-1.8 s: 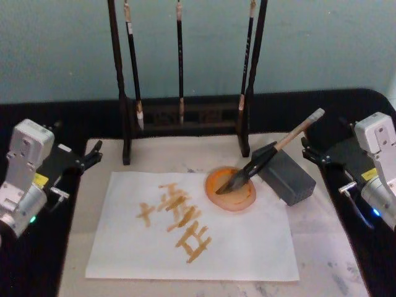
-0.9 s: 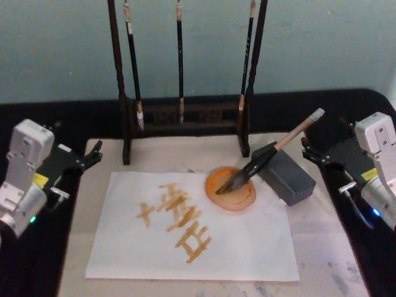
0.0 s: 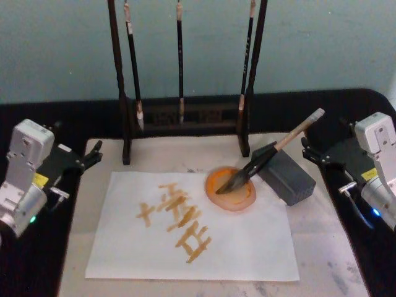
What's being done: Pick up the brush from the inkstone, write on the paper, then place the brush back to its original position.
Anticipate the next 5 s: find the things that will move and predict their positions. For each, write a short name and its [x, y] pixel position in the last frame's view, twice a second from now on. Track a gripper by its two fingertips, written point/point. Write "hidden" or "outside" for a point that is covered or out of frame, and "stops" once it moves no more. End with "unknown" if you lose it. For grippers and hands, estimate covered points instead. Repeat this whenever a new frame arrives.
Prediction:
large calligraphy brush: [269, 154] [269, 154] [269, 154] [269, 154] [269, 154] [269, 154] [269, 154] [269, 154] [269, 151] [269, 143] [268, 130]
robot's right gripper: [303, 138]/[339, 117] [307, 130]/[342, 119] [313, 121]/[334, 132] [308, 108]/[323, 126] [302, 103]/[317, 122] [303, 105]/[316, 120] [307, 109]/[313, 116] [309, 112]/[312, 115] [311, 110]/[313, 114] [314, 97]/[316, 100] [311, 87]/[313, 91]

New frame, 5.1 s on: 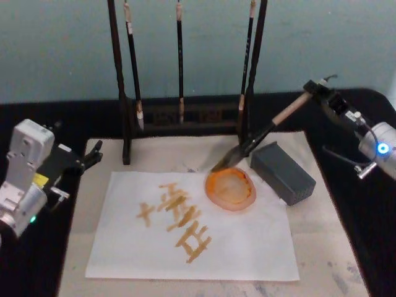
large calligraphy brush: [267, 127] [232, 109] [197, 116] [174, 140] [175, 147] [181, 148] [186, 150] [187, 151] [187, 151] [187, 152] [189, 154]
robot's right gripper: [310, 82]/[312, 86] [266, 52]/[270, 54] [206, 62]/[212, 60] [175, 89]/[181, 84] [168, 110]/[173, 105] [172, 112]/[177, 107] [186, 102]/[191, 98] [194, 94]/[200, 90] [191, 91]/[197, 87] [187, 101]/[193, 97] [188, 104]/[194, 99]

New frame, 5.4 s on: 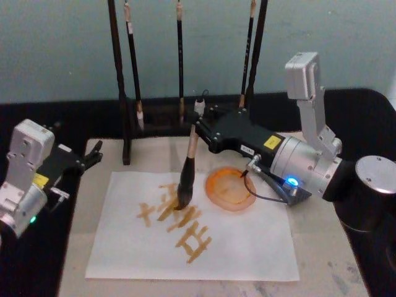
large calligraphy brush: [191, 157] [199, 162] [202, 166] [206, 164] [208, 160] [200, 144] [199, 138] [222, 133] [245, 127] [260, 132] [267, 145]
robot's right gripper: [189, 109]/[195, 104] [200, 116]/[205, 111] [203, 118]/[208, 113] [208, 122]/[213, 117] [210, 111]/[216, 106] [204, 91]/[210, 87] [203, 89]/[209, 84] [235, 81]/[241, 78] [282, 70]/[286, 71] [299, 84]/[302, 88] [309, 105]/[311, 109]

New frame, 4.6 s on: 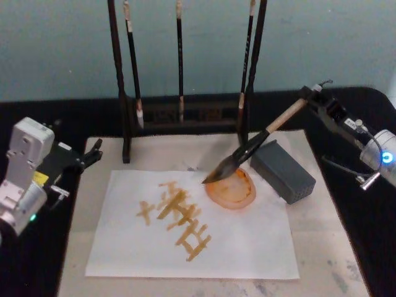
large calligraphy brush: [263, 135] [269, 148] [267, 151] [266, 153] stops
robot's right gripper: [305, 90]/[307, 94] [311, 109]/[312, 113] [309, 111]/[311, 116] [305, 115]/[307, 119] [304, 116]/[307, 120] [301, 111]/[307, 123] [300, 106]/[310, 128] [304, 107]/[315, 130] [311, 122]/[341, 127] [281, 144]/[319, 130] [281, 155]/[320, 141]

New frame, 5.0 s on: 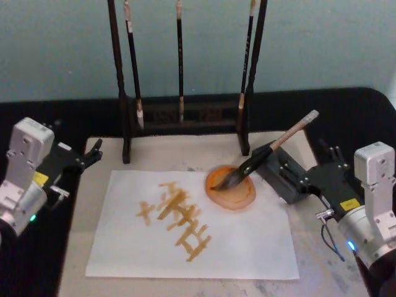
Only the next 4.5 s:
robot's right gripper: [281, 155]/[320, 141] [293, 159]/[332, 147] stops

